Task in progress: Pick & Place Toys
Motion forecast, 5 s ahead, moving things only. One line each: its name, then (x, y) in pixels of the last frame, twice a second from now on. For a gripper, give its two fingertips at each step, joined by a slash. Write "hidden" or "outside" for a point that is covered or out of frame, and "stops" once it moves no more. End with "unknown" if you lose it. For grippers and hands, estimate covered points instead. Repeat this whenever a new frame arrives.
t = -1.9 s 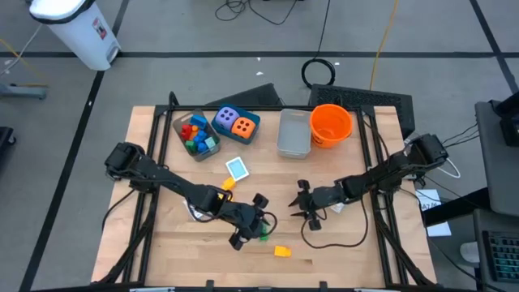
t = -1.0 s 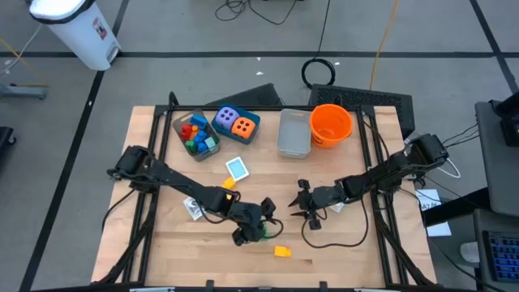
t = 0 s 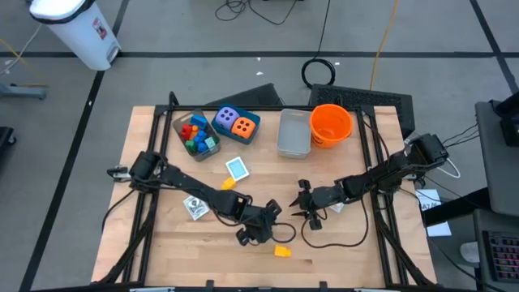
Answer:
robot's left gripper: (276, 224)/(267, 232) (270, 202)/(263, 213) (269, 189)/(263, 199) (265, 192)/(256, 201) (262, 192)/(251, 194) (262, 195)/(251, 196) (261, 195)/(251, 196) (259, 193)/(253, 194) (256, 175)/(250, 179) (227, 137)/(225, 145) (204, 131)/(205, 138)

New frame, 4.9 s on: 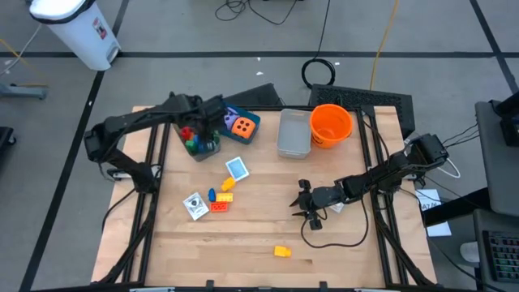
robot's left gripper: (207, 130)/(208, 137) (203, 137)/(205, 144) (206, 134)/(209, 142) (208, 130)/(212, 140) (213, 124)/(219, 134) (261, 136)/(262, 148) (259, 152)/(258, 165) (227, 166)/(225, 179) (229, 197)/(227, 209) (213, 188)/(218, 198) (211, 192)/(216, 201)

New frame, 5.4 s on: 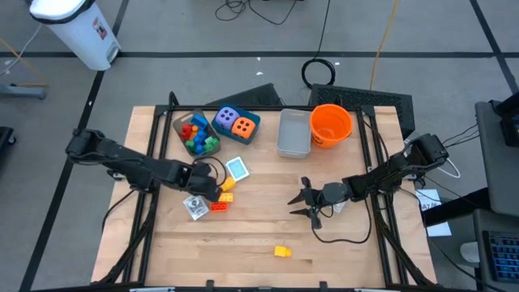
blue toy block: hidden (212, 195) (212, 195) (206, 195) (205, 195) (204, 194) (203, 189) (203, 185) hidden (199, 136) (194, 137)
robot's left gripper: (206, 187)/(215, 192) (209, 187)/(219, 190) (208, 191)/(218, 194) (201, 190)/(211, 193) (198, 189)/(209, 193) (198, 188)/(207, 191) (201, 189)/(204, 190) (206, 177)/(208, 179) (210, 166)/(213, 168) (201, 138)/(204, 139) (186, 126)/(190, 126)

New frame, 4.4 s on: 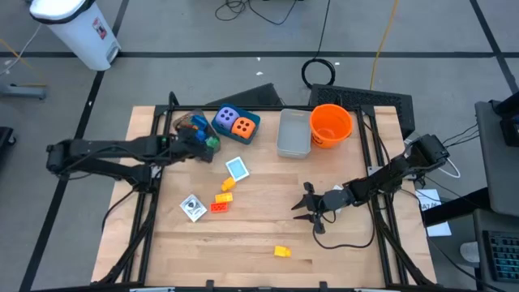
blue toy block: (200, 135) (195, 137) (190, 138) (187, 140) hidden (186, 140) stops
robot's left gripper: (204, 143)/(207, 144) (189, 127)/(192, 127) (179, 125)/(184, 125) (180, 125)/(186, 124) (211, 127)/(215, 130) (240, 174)/(242, 179) (248, 218)/(248, 225) (260, 226)/(261, 234) (265, 207)/(266, 215) stops
robot's right gripper: (293, 218)/(291, 210) (293, 218)/(291, 210) (293, 218)/(292, 210) (293, 218)/(292, 210) (293, 218)/(292, 210) (293, 218)/(292, 210) (293, 218)/(292, 210) (294, 228)/(292, 220) (290, 251)/(286, 242) (283, 260)/(280, 249) (284, 262)/(278, 246)

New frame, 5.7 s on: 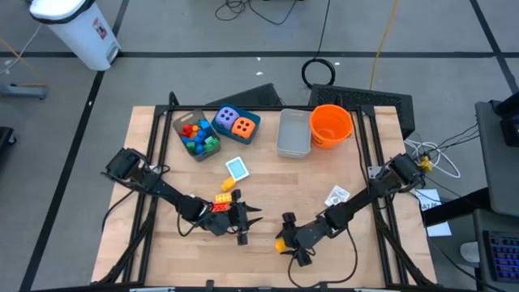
yellow toy block: (282, 245) (282, 244) (281, 241) (279, 236) (280, 230) (277, 220) (275, 215) (273, 211) (269, 207) (266, 202) (250, 184)
robot's left gripper: (262, 211)/(263, 218) (262, 211)/(263, 218) (262, 211)/(263, 218) (262, 211)/(263, 219) (263, 212)/(264, 219) (267, 211)/(267, 218) (268, 207)/(268, 214) (268, 205)/(268, 211) (268, 208)/(268, 209) (267, 206)/(267, 206) (239, 179)/(239, 179)
robot's right gripper: (280, 253)/(276, 239) (281, 251)/(277, 237) (280, 245)/(277, 235) (280, 241)/(277, 233) (279, 233)/(277, 225) (277, 225)/(275, 217) (274, 219)/(272, 211) (273, 219)/(271, 211) (273, 220)/(271, 210) (276, 216)/(274, 205) (288, 210)/(286, 197)

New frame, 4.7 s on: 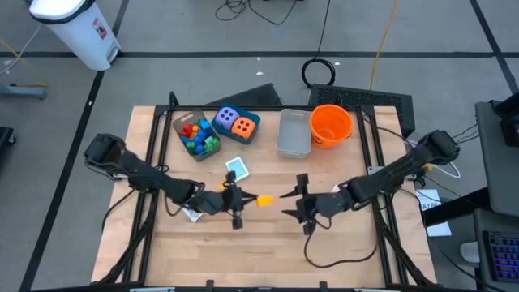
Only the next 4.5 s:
yellow toy block: (264, 200) (240, 173) (215, 145) hidden hidden hidden hidden (211, 133) stops
robot's left gripper: (261, 199)/(261, 199) (220, 165)/(220, 165) (200, 138)/(200, 138) (203, 134)/(203, 134) (201, 134)/(203, 135) (202, 134)/(206, 137) (207, 128)/(211, 132) (220, 147)/(222, 152) (227, 179)/(227, 184) (235, 200)/(235, 206)
robot's right gripper: (282, 211)/(280, 198) (290, 210)/(289, 197) (291, 210)/(290, 198) (291, 210)/(290, 198) (291, 210)/(290, 198) (291, 210)/(291, 198) (291, 210)/(290, 198) (291, 210)/(291, 198) (291, 210)/(291, 198) (293, 218)/(291, 206)

